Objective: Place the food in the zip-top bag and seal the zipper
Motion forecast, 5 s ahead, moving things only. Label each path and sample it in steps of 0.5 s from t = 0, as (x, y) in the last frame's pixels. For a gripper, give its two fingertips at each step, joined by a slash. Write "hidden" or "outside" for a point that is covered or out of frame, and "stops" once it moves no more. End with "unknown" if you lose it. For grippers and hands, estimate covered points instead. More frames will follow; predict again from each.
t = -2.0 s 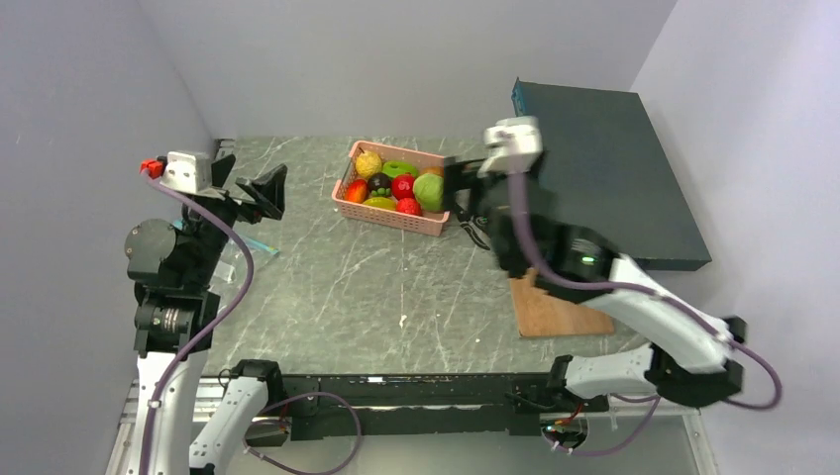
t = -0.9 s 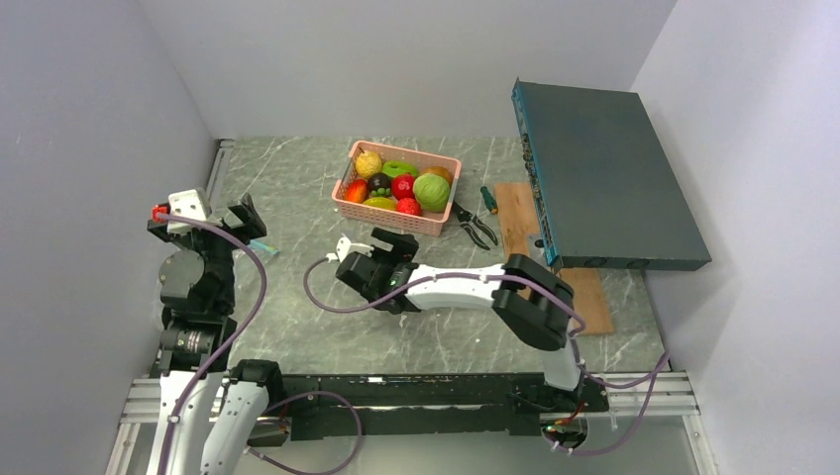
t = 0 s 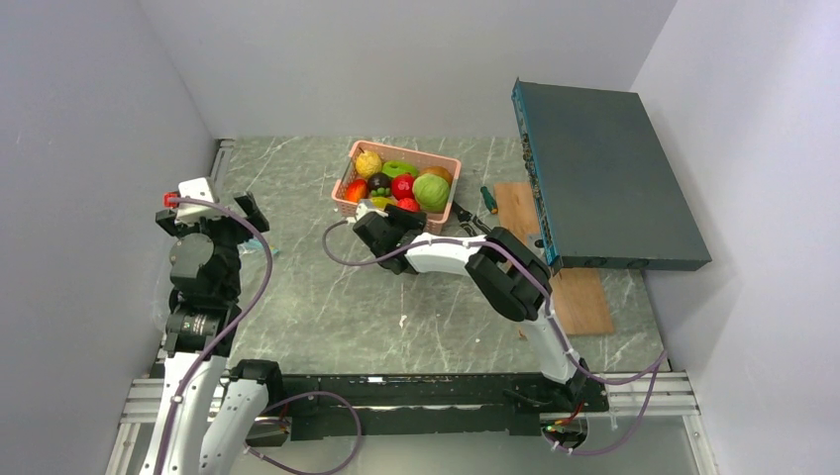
pink basket of toy food: (396, 188) (413, 185) (404, 224) (400, 233) stops
clear zip-top bag with blue zipper: (214, 276) (214, 276) (214, 276) (214, 276) (214, 276) (214, 283) (241, 272) (298, 205) (340, 164) (361, 182) (366, 187)
green toy cabbage: (430, 192) (437, 212) hidden hidden hidden hidden hidden (420, 258) stops
red toy apple: (404, 186) (420, 190) (408, 224) (404, 235) stops
robot's left gripper: (200, 204)/(248, 193) (209, 202)/(257, 193) (213, 200)/(261, 192) (222, 214)/(265, 200) (212, 307)/(228, 271) (237, 332)/(245, 297) (248, 299)/(249, 296) (290, 237)/(290, 237) (305, 186)/(305, 186) (326, 206)/(326, 206) (332, 209)/(332, 209)
robot's right gripper: (417, 228)/(423, 215) (417, 242)/(417, 242) (395, 264)/(396, 263) (381, 277)/(406, 258) (387, 268)/(414, 249) (388, 268)/(415, 249) (389, 269)/(417, 251) (382, 267)/(412, 248) (412, 219)/(440, 206) (422, 213)/(436, 203) (405, 214)/(414, 202)

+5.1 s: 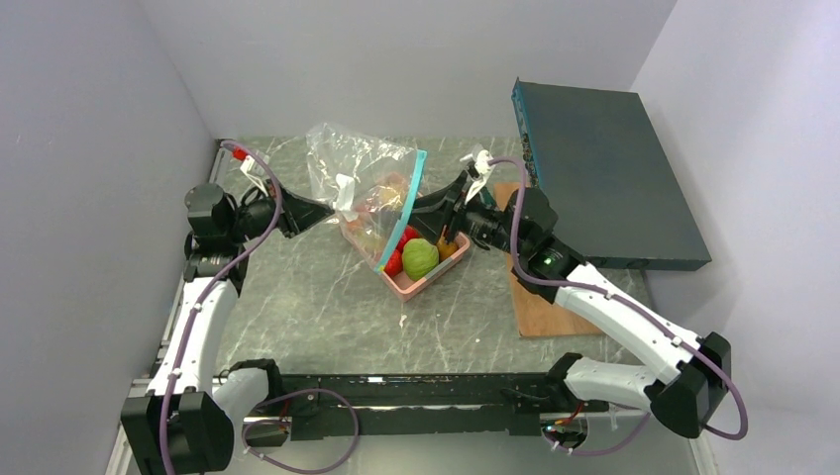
clear zip-top bag with blue zipper: (366, 188) (351, 194) (352, 194) (336, 215) (298, 241) (275, 242) (279, 255) (275, 249) (272, 256) (273, 266) (275, 273)
robot's left gripper: (332, 209)/(332, 209) (294, 203)/(323, 204) (221, 213)/(263, 202) (260, 235)/(298, 237) (245, 254)/(287, 259) (215, 265)/(262, 261) (240, 258)/(283, 258) (257, 256)/(279, 255) (240, 259)/(274, 255) (251, 264)/(276, 263) (264, 264)/(283, 265)
robot's right gripper: (400, 214)/(409, 203) (363, 213)/(363, 213) (367, 203)/(368, 203) (324, 231)/(324, 231) (291, 269)/(291, 269) (262, 256)/(262, 256) (284, 261)/(284, 261) (280, 251)/(280, 251) (283, 257)/(283, 257) (286, 272)/(286, 272) (288, 278)/(288, 278)

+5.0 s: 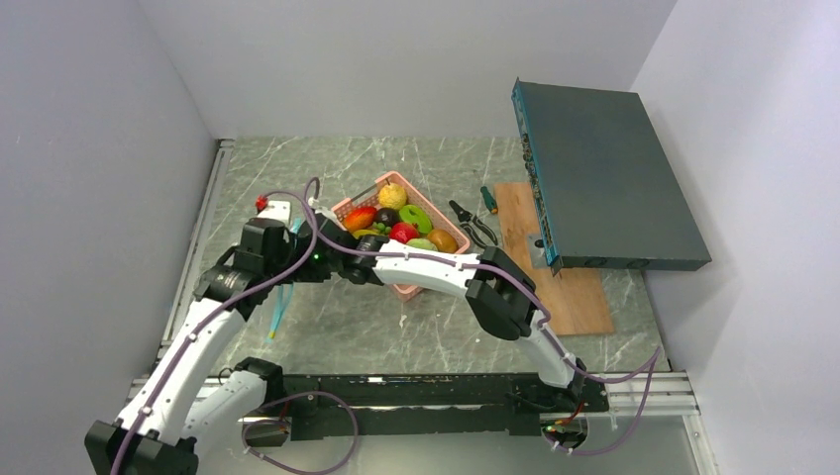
clear zip-top bag with blue zipper: (276, 273) (280, 269) (287, 266) (290, 266) (290, 247) (288, 245) (283, 245) (283, 245) (285, 245) (285, 247) (286, 257)
robot's left gripper: (265, 265)/(284, 266) (256, 256)/(297, 260) (263, 259)/(299, 265) (260, 259)/(303, 267) (267, 257)/(307, 268) (272, 254)/(304, 264) (260, 250)/(302, 262) (263, 242)/(293, 252) (269, 246)/(290, 254) (267, 244)/(278, 247) (266, 258)/(266, 258)
robot's right gripper: (287, 278)/(287, 278) (291, 268)/(291, 268) (300, 270)/(300, 270) (303, 270)/(303, 270) (296, 248)/(296, 248) (292, 242)/(292, 242) (291, 243)/(291, 243) (291, 243)/(291, 243) (290, 244)/(290, 244) (288, 249)/(288, 249) (303, 279)/(303, 279)

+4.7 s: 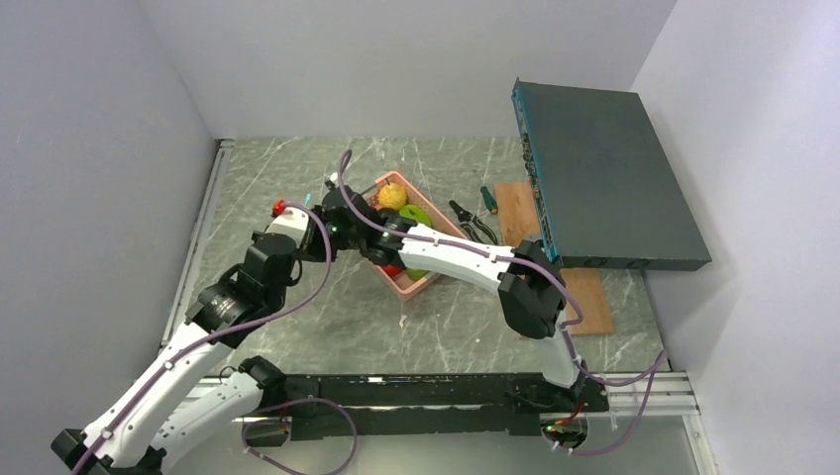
green toy cabbage: (420, 258) (420, 258) (420, 258) (420, 258) hidden hidden (415, 255) (398, 260) (354, 278) (326, 264) (313, 253)
robot's left gripper: (271, 248)/(271, 248) (266, 256)/(266, 256) (279, 260)/(279, 260) stops
robot's right gripper: (285, 255)/(285, 255) (320, 285)/(321, 285) (338, 263)/(356, 257) (400, 259)/(435, 242) (405, 261)/(439, 249) (416, 259)/(428, 255) (416, 253)/(425, 250) (397, 256)/(407, 252) (355, 275)/(364, 271) (330, 261)/(338, 259) (319, 250)/(327, 250)

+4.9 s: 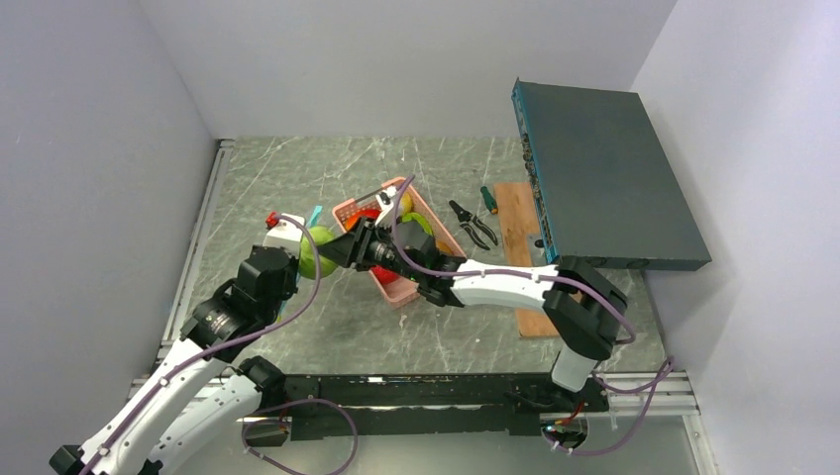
clear zip-top bag with blue zipper: (285, 261) (282, 266) (280, 266) (286, 260) (280, 273) stops
green toy cabbage: (315, 252) (301, 258) (297, 261) (308, 243) (292, 275) (287, 281) (289, 274) (286, 277) (280, 282) (272, 287) (271, 286)
robot's right gripper: (319, 249)/(328, 249) (306, 255)/(315, 254) (294, 258)/(304, 253) (306, 233)/(311, 239) (289, 263)/(298, 266) (294, 271)/(304, 270) (289, 260)/(296, 265) (290, 269)/(310, 275) (296, 258)/(326, 255) (313, 270)/(334, 266) (299, 272)/(309, 271)

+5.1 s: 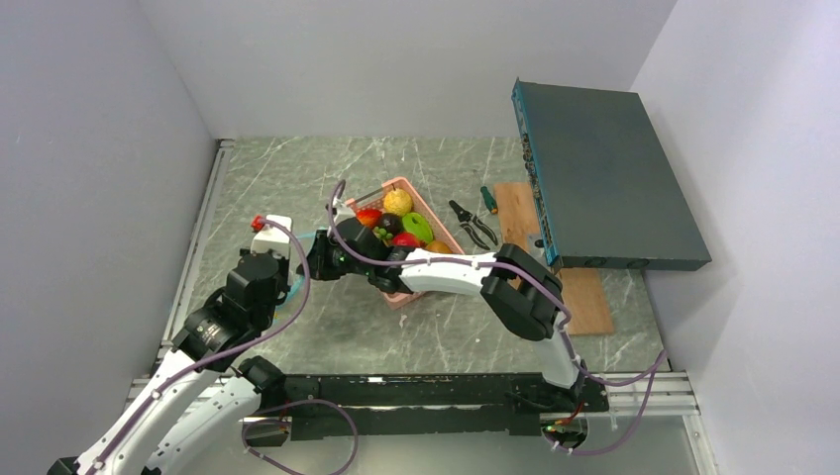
red toy apple: (406, 248) hidden hidden (406, 248) (406, 248) (406, 248) (406, 248) hidden (329, 272) (311, 264) (303, 261)
robot's left gripper: (274, 254)/(274, 254) (239, 259)/(239, 259) (271, 254)/(271, 254) stops
robot's right gripper: (299, 270)/(300, 270) (311, 256)/(311, 256) (312, 270)/(321, 267) (358, 232)/(380, 225) (398, 241)/(428, 234) (395, 249)/(424, 241) (393, 250)/(417, 241) (389, 248)/(413, 239) (342, 279)/(361, 260) (299, 269)/(317, 248) (297, 268)/(317, 248)

